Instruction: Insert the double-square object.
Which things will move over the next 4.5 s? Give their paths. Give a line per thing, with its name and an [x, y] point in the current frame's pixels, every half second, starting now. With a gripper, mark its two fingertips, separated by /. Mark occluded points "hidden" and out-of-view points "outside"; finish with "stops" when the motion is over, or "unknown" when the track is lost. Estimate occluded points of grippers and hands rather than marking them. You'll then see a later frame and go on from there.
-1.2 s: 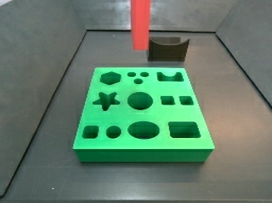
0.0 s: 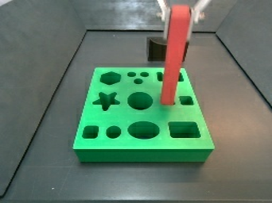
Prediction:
red double-square peg: [175, 53] [187, 64] [191, 65] [190, 65] [189, 65] [186, 63] [187, 63] [187, 68] [184, 80] [182, 87]
gripper: [189, 39]/[165, 38] [204, 51]/[181, 48] [206, 53]/[184, 47] [201, 54]/[185, 47] [194, 54]/[185, 46] [187, 54]/[184, 44] [189, 55]/[187, 45] [190, 63]/[185, 52] [188, 72]/[183, 61] [187, 80]/[183, 69]

